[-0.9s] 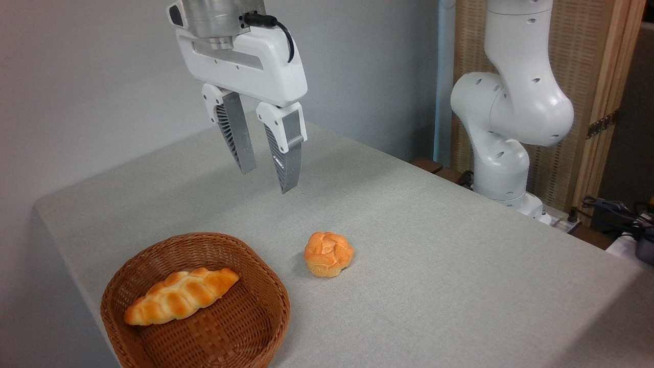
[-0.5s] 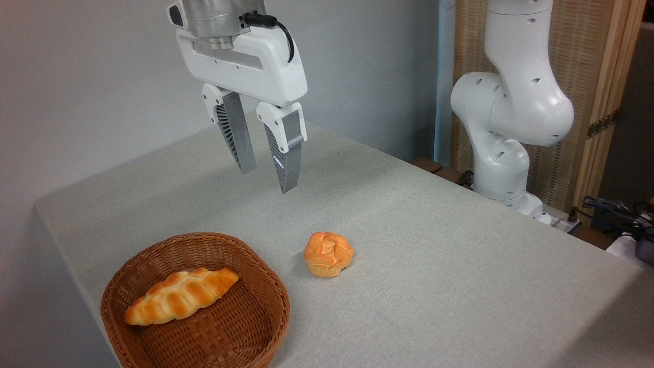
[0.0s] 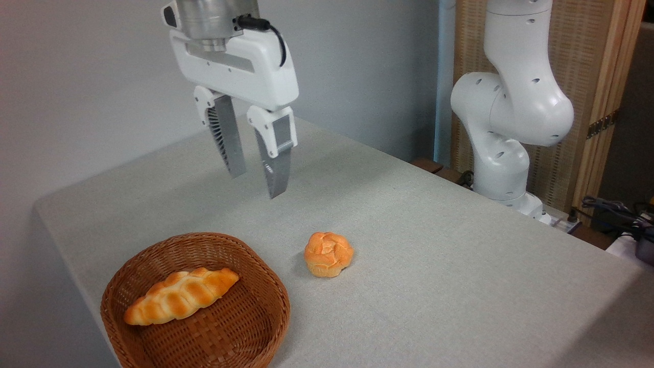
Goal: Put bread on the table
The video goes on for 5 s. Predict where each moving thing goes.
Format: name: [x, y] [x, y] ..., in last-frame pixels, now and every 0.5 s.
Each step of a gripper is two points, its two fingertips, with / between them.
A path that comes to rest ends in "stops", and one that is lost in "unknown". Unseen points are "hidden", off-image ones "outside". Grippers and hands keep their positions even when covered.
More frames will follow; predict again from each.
long braided bread: [181, 295] [181, 295] [181, 295] [181, 295] [181, 297] [180, 295] [180, 295] [179, 296] [217, 264] [256, 232] [294, 199]
robot gripper: [238, 175]/[278, 194] [188, 224]/[216, 247] [167, 261]/[187, 288] [170, 274]/[188, 302] [171, 284]/[187, 313] [175, 292]/[185, 311] [175, 292]/[185, 311] [171, 289]/[180, 307] [208, 258]/[219, 273] [246, 227]/[259, 240] [283, 195]/[298, 206]

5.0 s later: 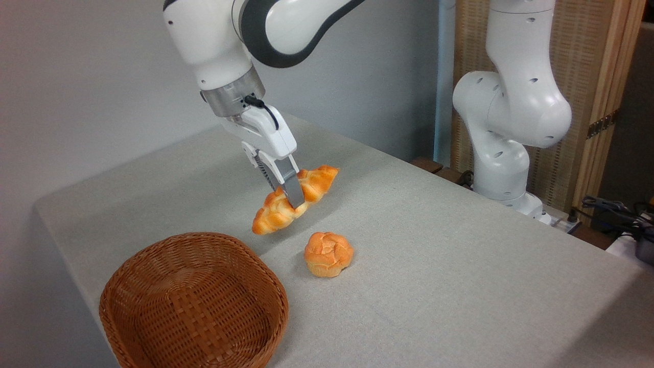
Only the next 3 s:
long braided bread: [294, 199] [292, 210] [289, 220] [291, 225] stops
robot gripper: [283, 195]/[298, 206] [280, 204]/[298, 217] [277, 214]/[297, 227] [262, 194]/[292, 212] [252, 174]/[287, 195] [249, 162]/[285, 186] [247, 165]/[283, 188]

